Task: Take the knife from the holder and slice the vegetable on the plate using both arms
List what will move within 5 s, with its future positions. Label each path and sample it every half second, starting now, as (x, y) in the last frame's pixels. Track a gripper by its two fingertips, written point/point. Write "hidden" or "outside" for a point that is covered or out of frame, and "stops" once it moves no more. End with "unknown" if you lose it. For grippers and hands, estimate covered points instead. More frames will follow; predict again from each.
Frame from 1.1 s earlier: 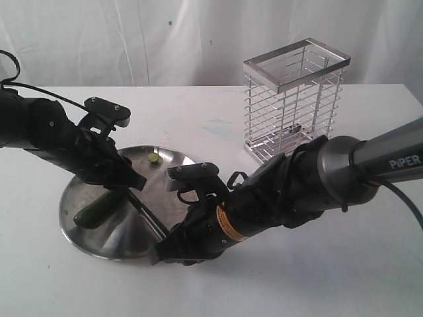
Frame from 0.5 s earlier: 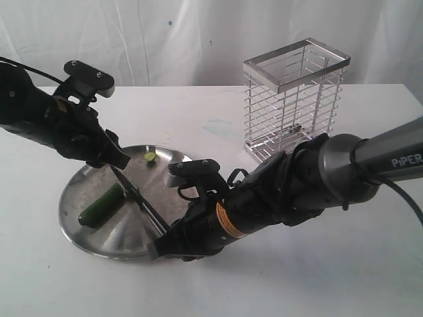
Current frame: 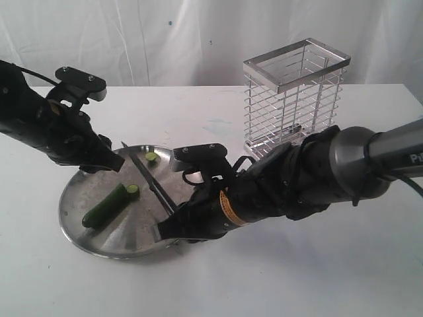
black knife: (151, 186) (150, 191) (148, 196) stops
robot's left gripper: (95, 157)/(122, 164) (107, 166)/(109, 167) (108, 162)/(110, 162) (54, 153)/(56, 153) outside outside stops
robot's right gripper: (170, 231)/(181, 227) (159, 214)/(170, 211) (145, 220)/(170, 214) (131, 142)/(152, 136) (151, 127)/(151, 127) (168, 106)/(169, 106) outside outside (422, 229)/(422, 229) (411, 246)/(412, 246) (411, 246)/(412, 246)

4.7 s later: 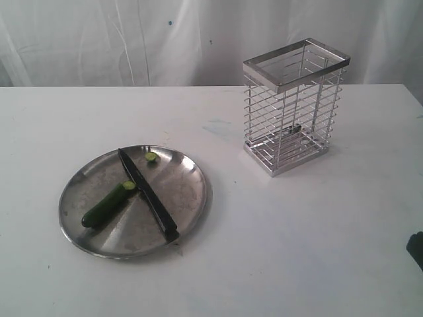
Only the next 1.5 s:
robot's right gripper: (411, 246)/(412, 246) (411, 246)/(411, 246) outside outside

